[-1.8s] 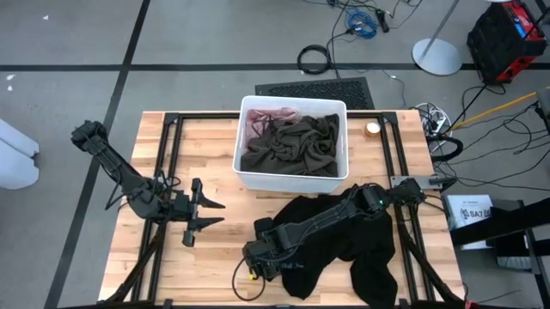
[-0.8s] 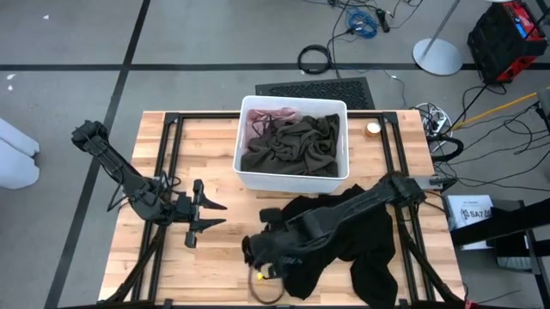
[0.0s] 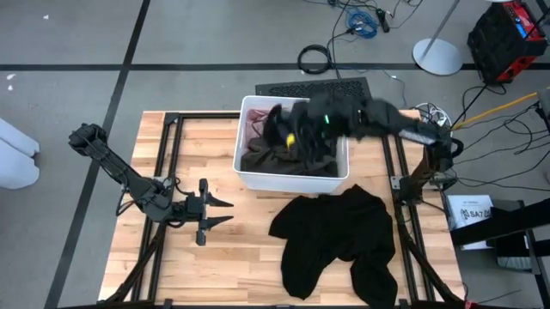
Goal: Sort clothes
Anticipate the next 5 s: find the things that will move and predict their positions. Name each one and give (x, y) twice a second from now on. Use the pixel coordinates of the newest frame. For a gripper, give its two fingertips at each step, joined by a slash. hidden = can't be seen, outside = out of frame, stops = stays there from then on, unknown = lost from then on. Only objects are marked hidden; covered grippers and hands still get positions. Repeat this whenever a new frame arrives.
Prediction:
dark cloth with white print: (301, 144) (284, 133) (282, 142) (288, 143) stops
white plastic bin: (291, 144) (291, 144) (292, 144) (302, 146) stops
robot's right gripper: (285, 123)/(285, 123) (274, 117)/(274, 117) (273, 135)/(274, 134) (279, 139)/(281, 137) (276, 137)/(282, 126) (284, 127)/(291, 116) (315, 200)/(316, 185) (348, 266)/(352, 248) (327, 291)/(328, 275) (315, 275)/(314, 259) (305, 270)/(305, 269)

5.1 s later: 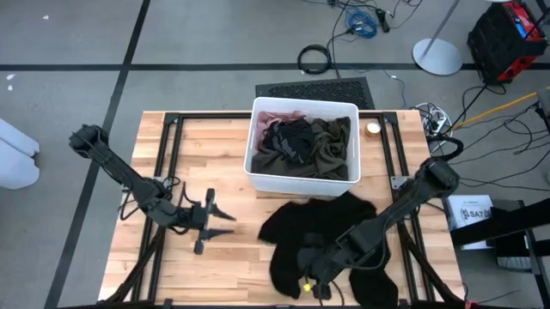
black shirt: (330, 245) (321, 266) (322, 264) (323, 263) (323, 261) (322, 259) (321, 259) (321, 259) (317, 254) (280, 234) (229, 180)
robot's left gripper: (236, 220)/(234, 231) (243, 255)/(237, 266) (254, 271)/(248, 281) (255, 270)/(249, 281) (263, 244)/(261, 256) (264, 247)/(261, 259) (267, 237)/(265, 253) (271, 234)/(269, 248) (276, 245)/(276, 246) (216, 212)/(216, 213) (158, 126)/(158, 127)
robot's right gripper: (299, 275)/(299, 275) (285, 268)/(285, 268) (284, 255)/(284, 255) (283, 249)/(283, 249) (290, 231)/(290, 231) (292, 223)/(292, 223) (293, 226)/(293, 226) (290, 226)/(290, 226) (283, 230)/(283, 230) (279, 200)/(279, 200) (253, 99)/(253, 99)

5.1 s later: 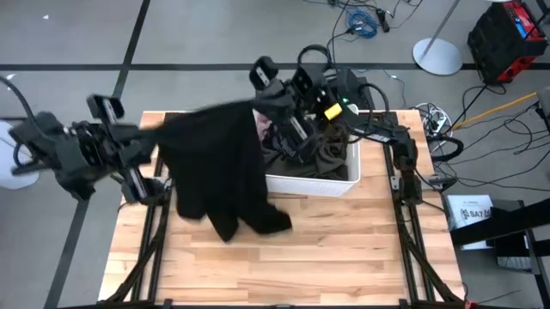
black shirt: (220, 167) (261, 209) (269, 256) stops
robot's left gripper: (161, 130)/(161, 131) (231, 231)/(231, 233) (257, 289)/(257, 290) (250, 212)/(250, 213) (252, 208)/(252, 209) (260, 229)/(261, 230) (262, 235)/(262, 235) (262, 236)/(262, 236) (262, 235)/(262, 236) (263, 231)/(263, 232) (265, 224)/(265, 224)
robot's right gripper: (256, 101)/(255, 101) (301, 190)/(301, 190) (303, 269)/(303, 269) (296, 218)/(296, 218) (291, 213)/(291, 213) (295, 220)/(295, 219) (303, 235)/(305, 230) (317, 273)/(316, 263) (311, 287)/(309, 279) (313, 285)/(308, 269) (309, 277)/(302, 262)

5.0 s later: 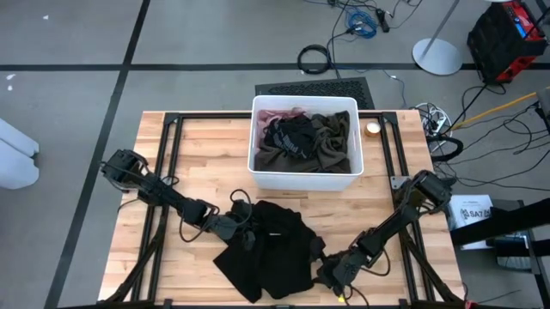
robot's left gripper: (265, 224)/(265, 224) (265, 225)/(265, 225) (265, 225)/(266, 226) (265, 244)/(265, 245) (258, 252)/(258, 256) (243, 259)/(241, 265) (235, 276)/(233, 284) (236, 279)/(233, 286) (240, 279)/(240, 280) (252, 256)/(252, 256) (266, 240)/(266, 240)
robot's right gripper: (309, 277)/(302, 262) (296, 255)/(295, 248) (293, 254)/(293, 254) (277, 225)/(277, 225) (271, 230)/(271, 230) stops

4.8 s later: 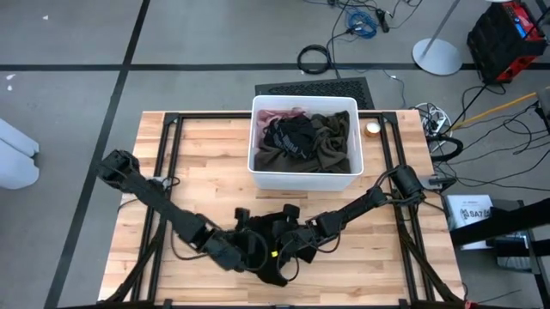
black shirt: (271, 246) (272, 247) (273, 247) (274, 247) (272, 247) (266, 249) (266, 254) (270, 243) (294, 179) (316, 132) (312, 136)
robot's left gripper: (263, 236)/(263, 236) (270, 244)/(270, 244) (273, 240)/(273, 240) (271, 239)/(271, 239) (267, 238)/(267, 242) (256, 225)/(255, 236) (240, 208)/(241, 220) (233, 215)/(235, 226) (234, 219)/(236, 228) stops
robot's right gripper: (271, 232)/(271, 232) (275, 231)/(276, 223) (273, 237)/(279, 221) (268, 240)/(275, 221) (269, 242)/(274, 225) (270, 243)/(272, 236) (271, 247)/(272, 243) (274, 240)/(274, 235) (304, 183)/(304, 177) (338, 107)/(340, 103) (314, 126)/(317, 123)

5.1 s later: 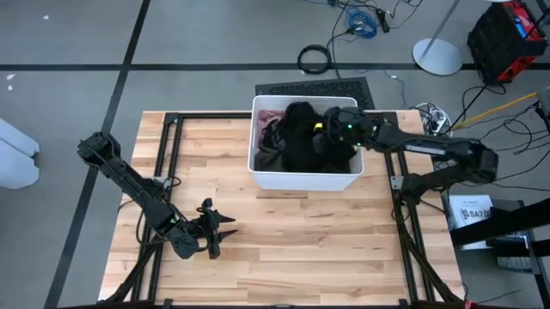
white plastic bin: (305, 143) (303, 143) (301, 143) (299, 143) (299, 143) (299, 143) (299, 143) (299, 143) (297, 140) stops
robot's left gripper: (236, 220)/(238, 230) (236, 220)/(238, 230) (236, 220)/(238, 231) (236, 221)/(238, 231) (239, 220)/(241, 231) (254, 221)/(253, 233) (232, 180)/(233, 191) (218, 169)/(221, 179) stops
robot's right gripper: (308, 129)/(311, 126) (298, 141)/(300, 139) (298, 136)/(307, 126) (303, 131)/(313, 117) (322, 136)/(324, 118) (357, 177)/(343, 151) (356, 214)/(344, 188) (352, 219)/(341, 197) (343, 203)/(337, 182) (337, 196)/(335, 176) (336, 192)/(335, 173)

